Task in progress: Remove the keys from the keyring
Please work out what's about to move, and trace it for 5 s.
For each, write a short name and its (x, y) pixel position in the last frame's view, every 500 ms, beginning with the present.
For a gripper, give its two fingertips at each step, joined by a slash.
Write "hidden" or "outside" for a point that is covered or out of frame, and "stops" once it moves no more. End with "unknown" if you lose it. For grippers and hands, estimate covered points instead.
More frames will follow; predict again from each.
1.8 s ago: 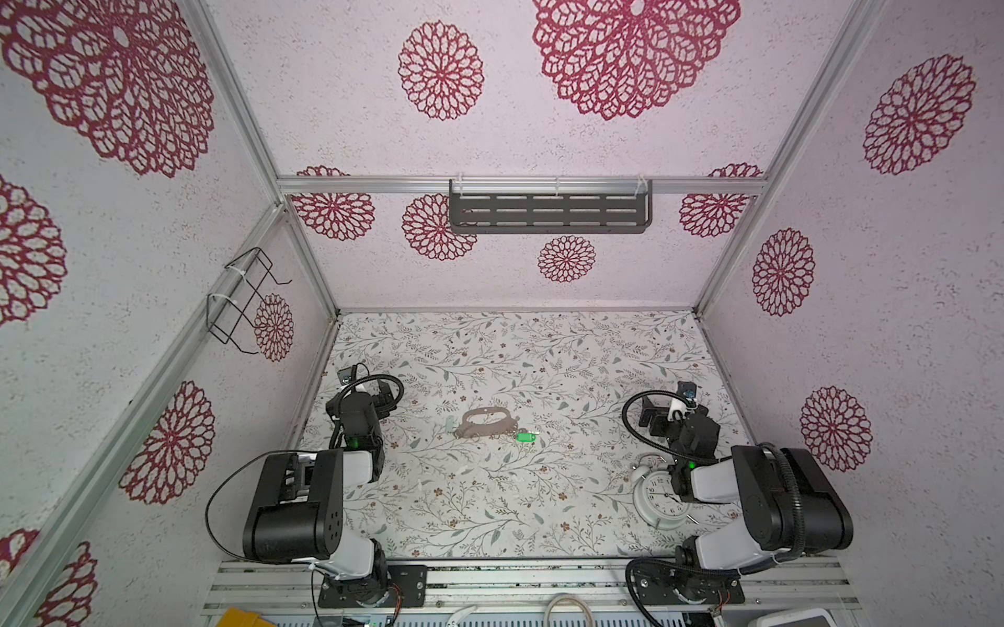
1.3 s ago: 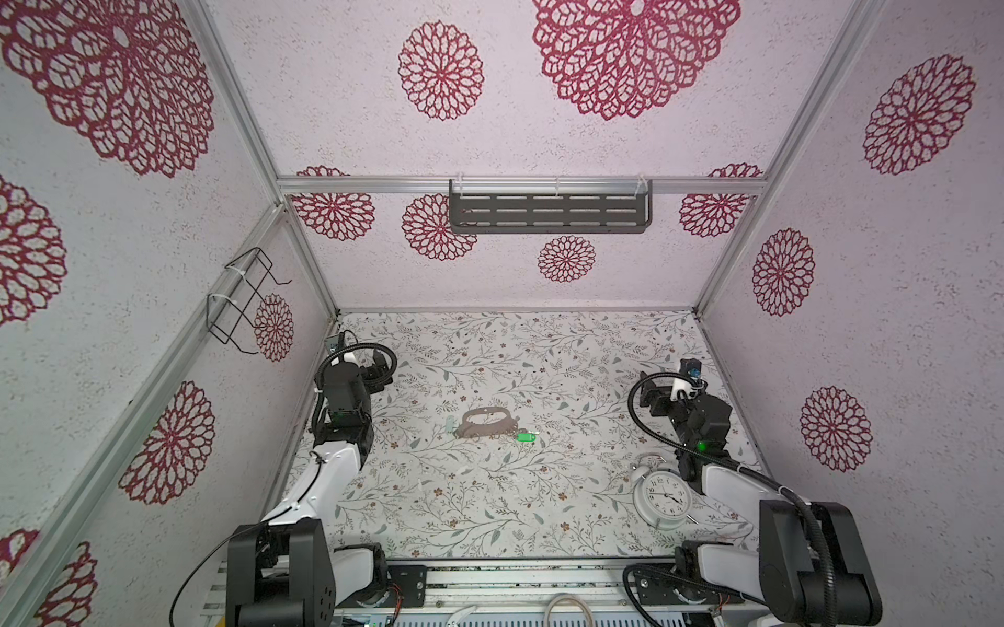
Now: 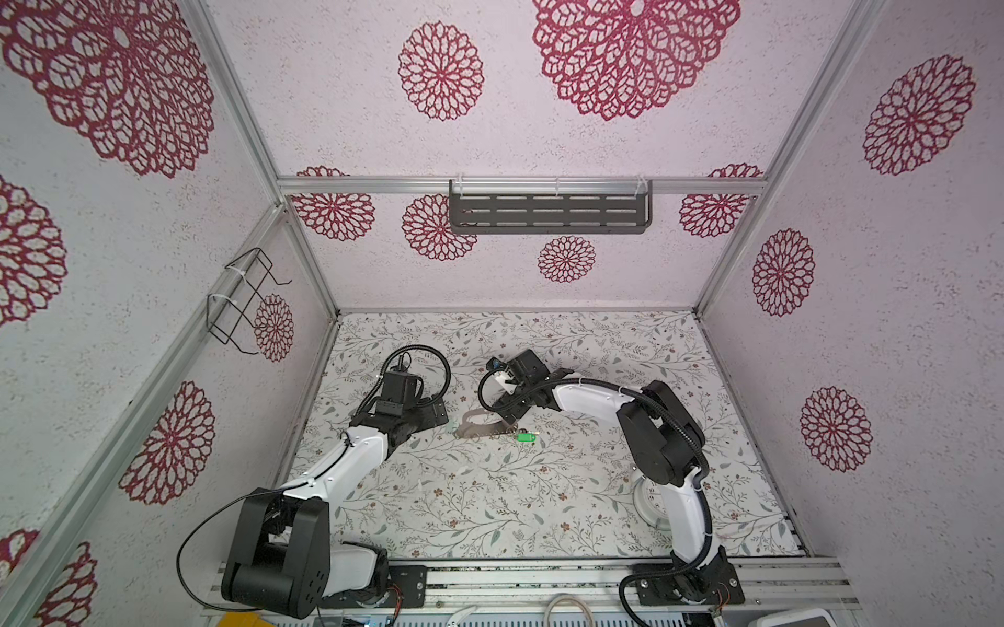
flat metal keyring holder: (486, 423) (486, 423) (500, 420) (521, 422) (521, 422) (521, 422) (521, 422) (519, 418) (513, 409) (502, 406) (509, 413)
key with green tag: (524, 437) (524, 437) (535, 440) (554, 450) (554, 450) (554, 450) (554, 450) (550, 449) (541, 445) (513, 432) (507, 440)
robot's left gripper: (406, 418)/(442, 407) (411, 418)/(446, 407) (420, 413)/(454, 404) (426, 403)/(457, 397) (476, 398)/(489, 402) (483, 405)/(494, 409) (488, 413)/(495, 416) (492, 415)/(492, 415) (498, 389)/(499, 389) (508, 378)/(508, 378) (516, 383)/(516, 383)
robot's right gripper: (498, 409)/(520, 386) (502, 407)/(525, 385) (526, 411)/(554, 393) (536, 412)/(556, 394) (552, 400)/(563, 391) (554, 403)/(563, 396) (555, 403)/(562, 396) (555, 403)/(562, 397) (555, 400)/(562, 393) (553, 390)/(558, 381) (542, 385)/(547, 375)

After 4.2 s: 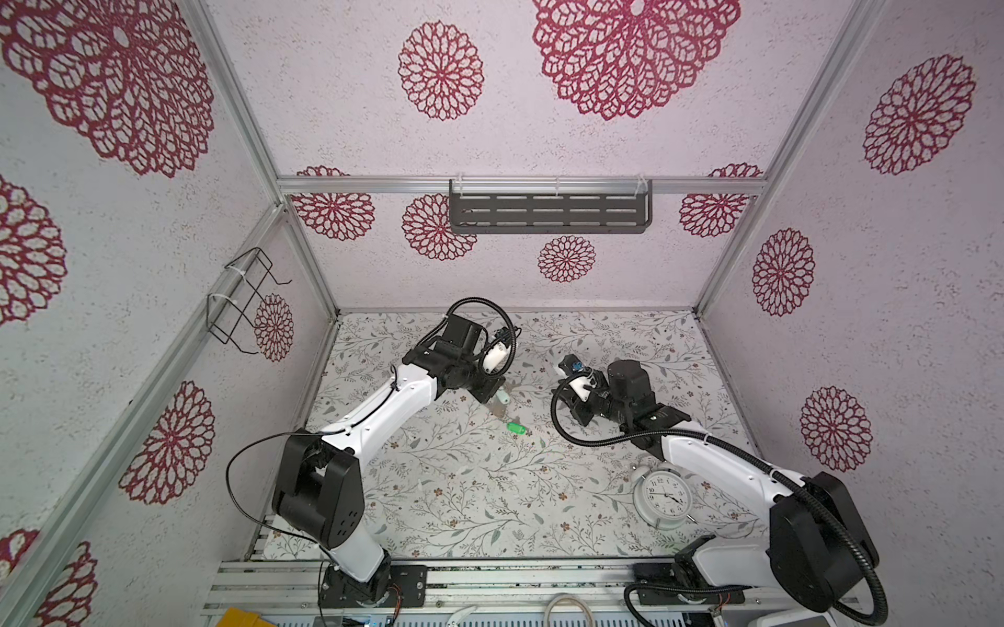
flat metal keyring holder: (499, 403) (505, 409) (513, 416) (517, 418) stops
key with green tag: (516, 428) (510, 436) (508, 445) (510, 449) (512, 453) (529, 455) (528, 456) (521, 457) (532, 454) (518, 455) (518, 461)
robot's left gripper: (502, 383)/(502, 383) (512, 381)/(512, 381) (519, 389)/(519, 389) (522, 398)/(522, 398) (525, 399)/(525, 399) (527, 400)/(527, 400) (525, 398)/(526, 404) (507, 387)/(511, 400) (517, 390)/(520, 400) (523, 393)/(524, 399) (525, 401)/(525, 401)
robot's right gripper: (554, 391)/(560, 383) (549, 387)/(555, 378) (537, 390)/(540, 380) (531, 396)/(533, 388) (530, 402)/(531, 397) stops

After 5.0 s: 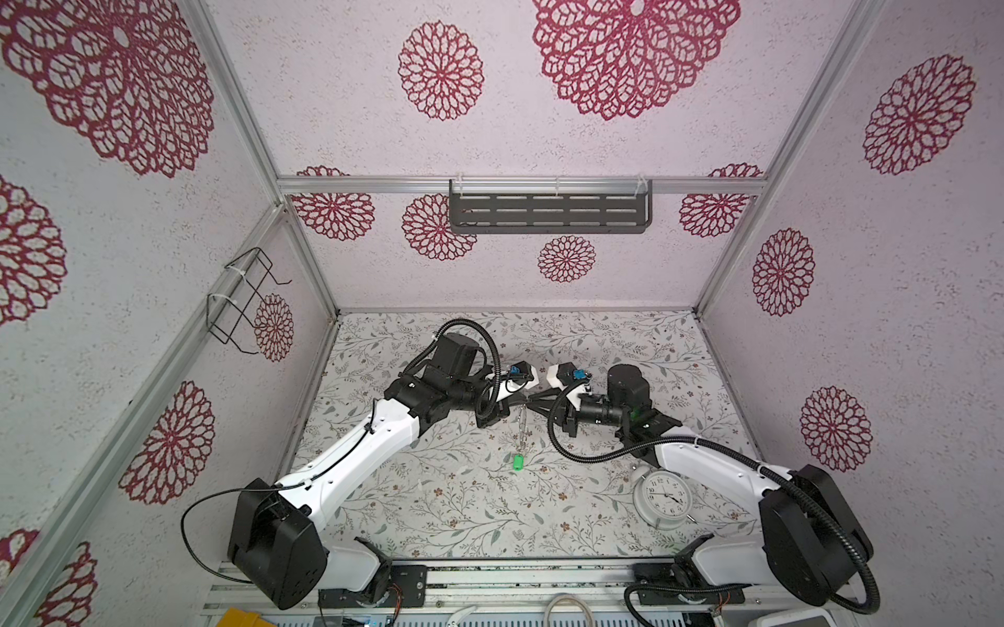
key with green tag: (518, 461) (521, 461) (525, 461) (525, 460) (523, 455) (522, 447) (521, 437) (524, 440) (528, 455) (517, 469) (525, 462)
robot's left gripper: (525, 401)/(525, 401) (525, 406)/(525, 406) (525, 411)/(525, 411) (526, 411)/(526, 411) (498, 373)/(506, 391) (500, 381)/(510, 397) (514, 384)/(524, 398) (520, 385)/(529, 399) (498, 389)/(508, 404) (504, 404)/(513, 418) (507, 407)/(515, 421)

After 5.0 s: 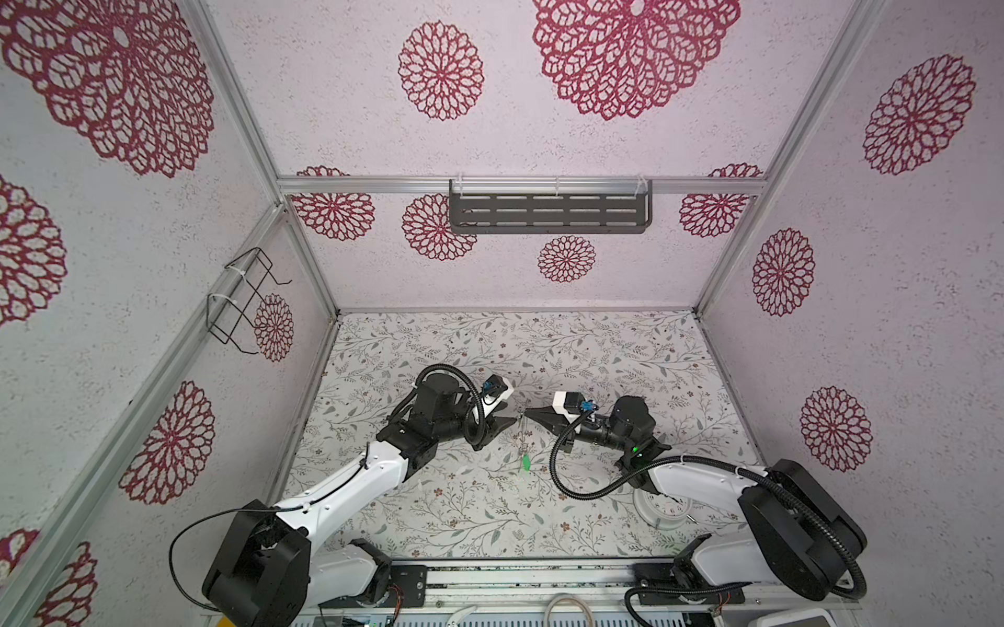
flat metal keyring holder: (524, 436) (524, 437) (518, 428) (516, 419) (514, 416) (513, 417) (525, 413) (530, 414) (528, 425) (521, 434) (518, 437)
key with green tag: (525, 462) (529, 465) (517, 460) (515, 452) (515, 449) (509, 452) (518, 442) (524, 442) (525, 450) (516, 461) (513, 462)
robot's left gripper: (507, 407)/(515, 421) (506, 407)/(511, 419) (502, 406)/(506, 417) (491, 392)/(496, 403) (495, 396)/(500, 406) (494, 393)/(498, 402) (497, 384)/(502, 393) (508, 386)/(512, 394) (512, 393)/(517, 402) (515, 405)/(518, 414) (513, 406)/(516, 416)
robot's right gripper: (525, 412)/(525, 411) (524, 415)/(524, 415) (520, 406)/(521, 406) (520, 394)/(521, 393) (517, 388)/(517, 388) (520, 385)/(520, 385) (530, 386)/(530, 386) (533, 390)/(534, 390) (535, 410)/(535, 409) (528, 413)/(528, 413) (525, 416)/(525, 416)

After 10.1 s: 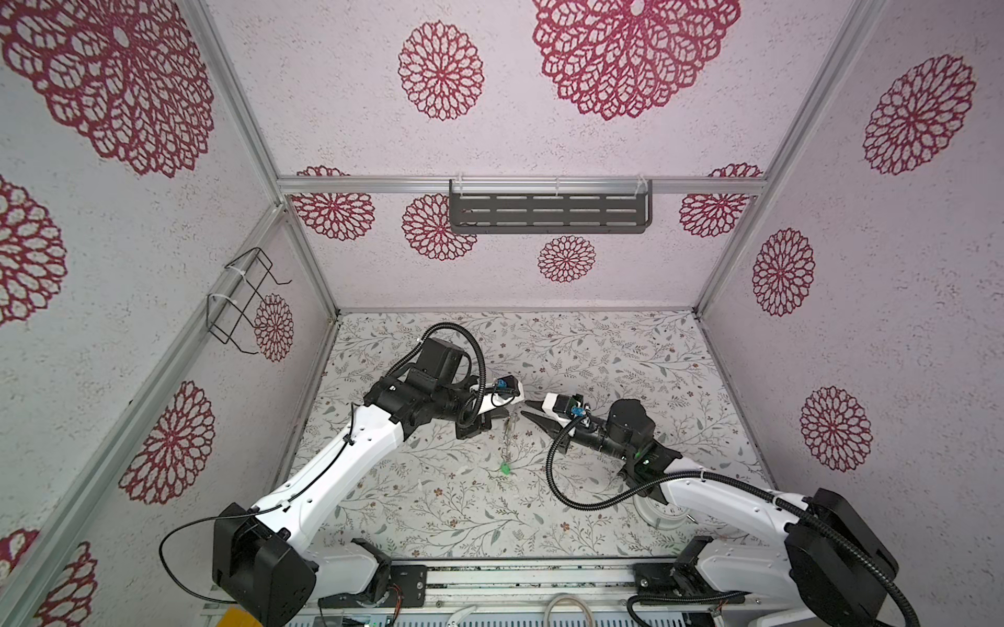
robot's left gripper: (507, 415)/(507, 415) (504, 417)/(504, 417) (506, 418)/(506, 418) (502, 404)/(505, 421) (486, 398)/(494, 414) (501, 405)/(509, 420) (502, 416)/(510, 429) (497, 408)/(507, 420) (500, 406)/(508, 416) (507, 412)/(509, 414) (509, 415)/(509, 415)

